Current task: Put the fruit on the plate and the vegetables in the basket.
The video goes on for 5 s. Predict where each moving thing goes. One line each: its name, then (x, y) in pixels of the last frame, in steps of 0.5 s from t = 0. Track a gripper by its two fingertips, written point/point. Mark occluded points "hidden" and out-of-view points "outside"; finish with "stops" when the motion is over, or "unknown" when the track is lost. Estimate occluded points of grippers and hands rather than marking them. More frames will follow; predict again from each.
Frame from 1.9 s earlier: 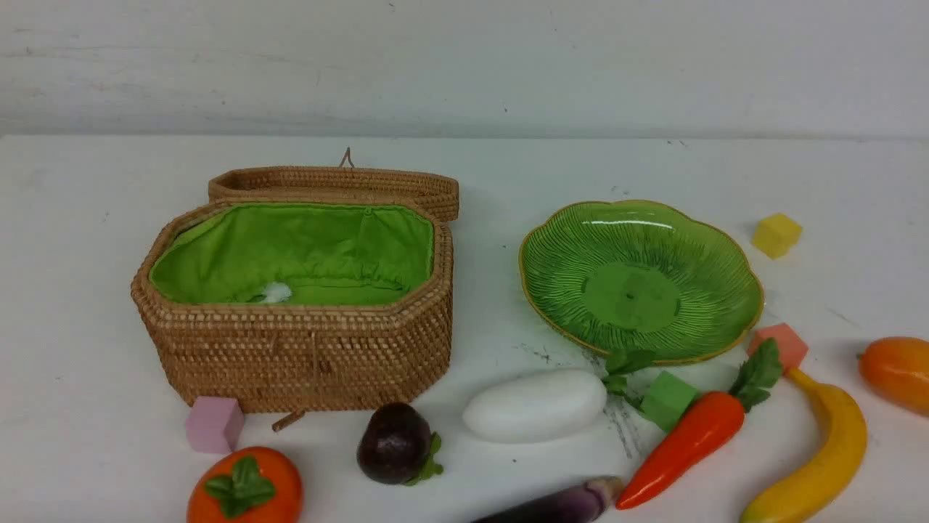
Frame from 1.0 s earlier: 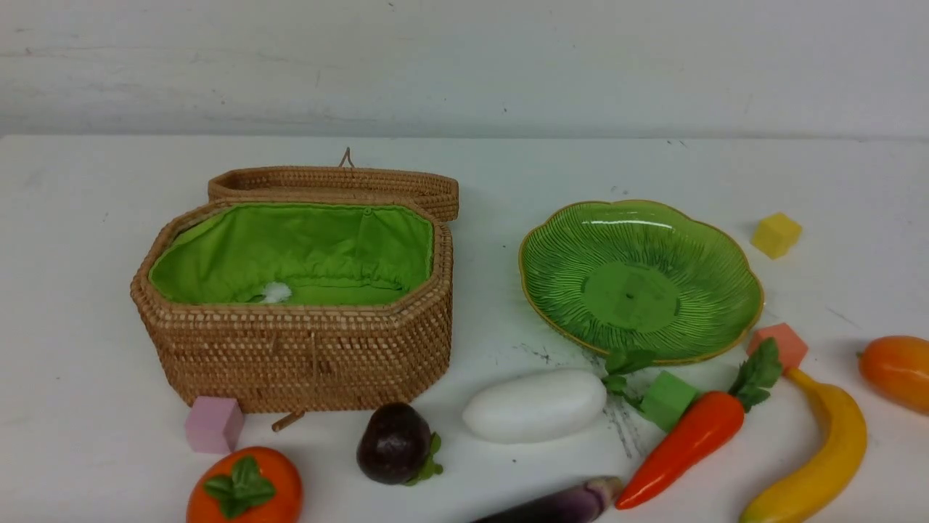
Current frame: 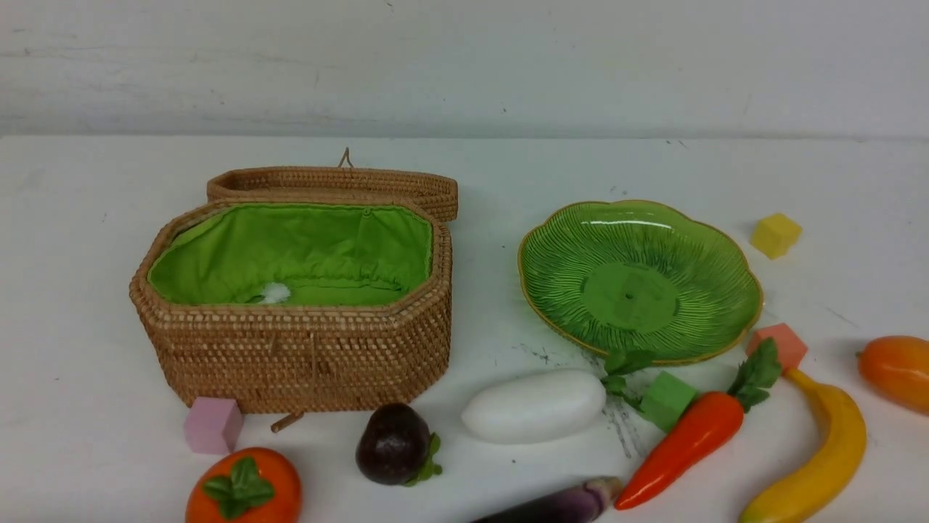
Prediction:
orange persimmon: (244, 497) (244, 497) (244, 497) (244, 497) (244, 497) (270, 500) (394, 420) (519, 341) (626, 270) (663, 230) (684, 278)
orange mango: (910, 375) (909, 376) (913, 389) (919, 405) stops
robot's left gripper: outside outside outside (114, 463)/(154, 453) (158, 488)/(241, 493) (228, 520)/(287, 512) (303, 351)/(355, 337) (537, 200)/(593, 194) (582, 290)/(643, 287) (562, 251)/(633, 261) (481, 301)/(538, 342)

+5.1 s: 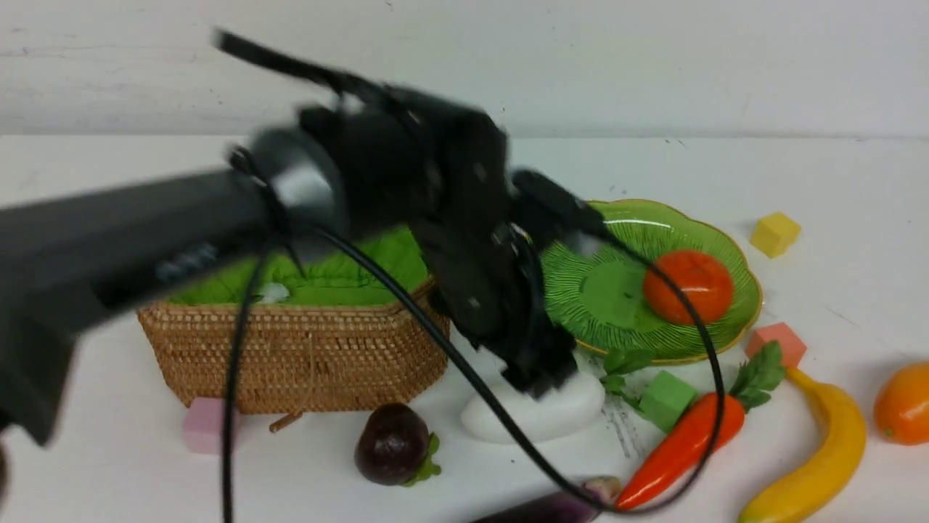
white radish: (543, 402) (505, 309) (466, 216) (274, 221) (314, 298) (302, 305) (307, 305) (308, 305) stops
purple eggplant: (534, 514) (534, 514) (534, 514) (534, 514) (534, 514) (534, 514) (527, 515) (535, 465) (396, 238) (238, 247) hidden
robot's left gripper: (495, 338)/(546, 387) (523, 392)/(563, 442) (519, 240)/(558, 298) (265, 201)/(294, 251) (276, 192)/(320, 250) (531, 369)/(589, 446) (521, 480)/outside (509, 512)/outside (336, 163)/(353, 204) (244, 221)/(268, 277) (300, 284)/(360, 313)

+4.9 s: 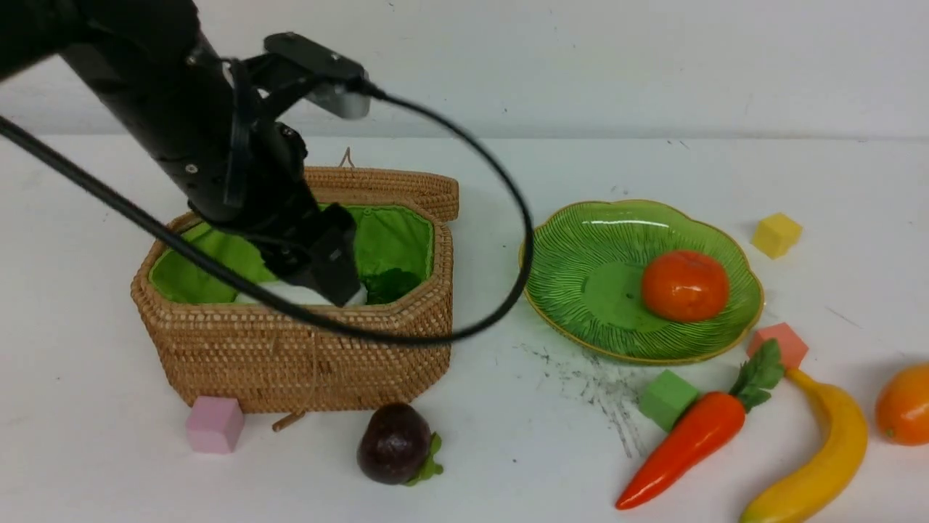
dark purple mangosteen: (396, 445) (396, 445) (388, 440) (390, 449) (436, 388) (601, 218) (605, 248) (609, 277) (616, 299) (628, 308) (630, 309)
robot's left gripper: (288, 256)/(344, 296) (323, 429)/(390, 447) (344, 439)/(413, 461) (355, 461)/(414, 479) (388, 404)/(449, 426) (564, 236)/(622, 244) (591, 299)/(644, 308) (592, 308)/(648, 316) (582, 298)/(645, 312) (587, 257)/(641, 271) (468, 73)/(474, 74)

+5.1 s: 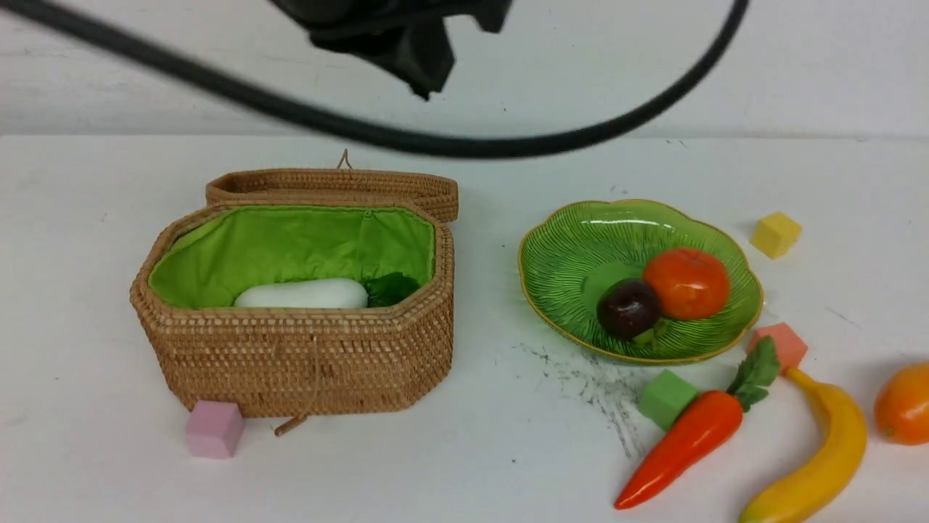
robot's left gripper: (423, 72)/(423, 72) (159, 447)/(159, 447) outside (160, 491)/(160, 491) outside outside outside stops

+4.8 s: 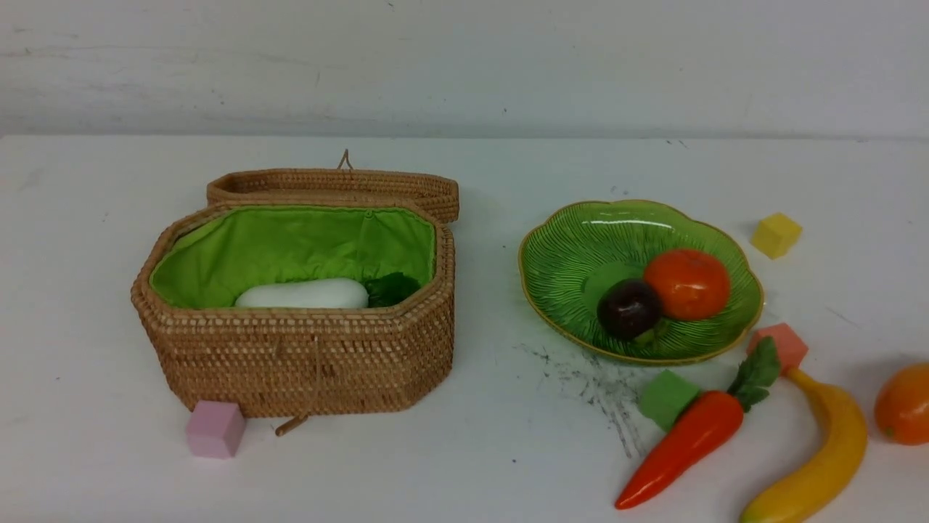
orange carrot: (698, 429) (698, 429) (698, 429) (698, 431) (710, 433) (626, 250) (449, 105) (266, 166) (255, 279) (258, 307) (258, 307)
robot's right gripper: outside (856, 377)/(890, 383) (679, 410)/(735, 421) (642, 441)/(690, 466) (665, 467)/(701, 483) (630, 289)/(665, 304) (434, 174)/(466, 161) (286, 269)/(301, 239) (279, 307)/(315, 253) (429, 212)/(467, 159) outside

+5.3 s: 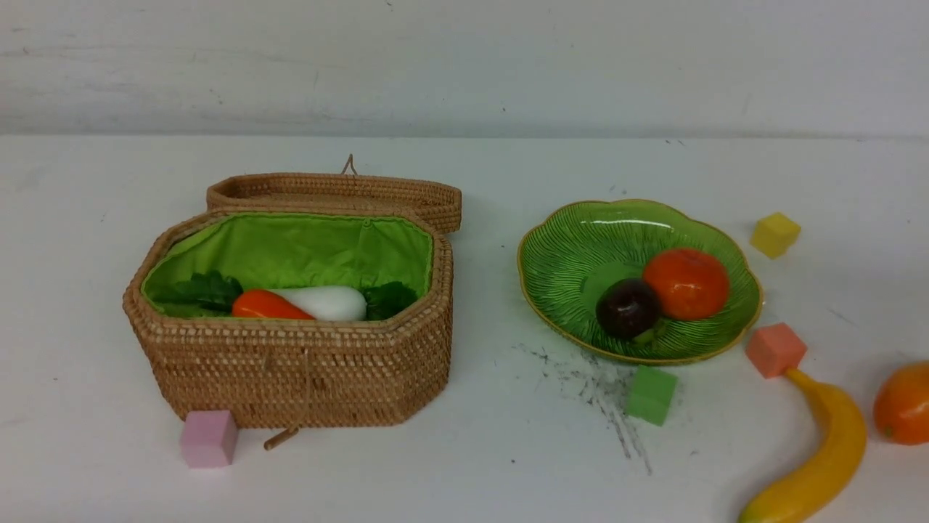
orange mango: (915, 402) (922, 407) (920, 382) (916, 337) (721, 218) (598, 244) (559, 260) (570, 265) (571, 266) (564, 263) (559, 261)
robot's right gripper: outside (904, 372)/outside (892, 388)/outside (879, 313)/outside (667, 198)/(723, 218) (563, 229)/(608, 249) (551, 237)/(605, 265) (597, 218)/(656, 237) (794, 379)/(879, 406) (776, 478)/(852, 506) (788, 464)/(831, 482)

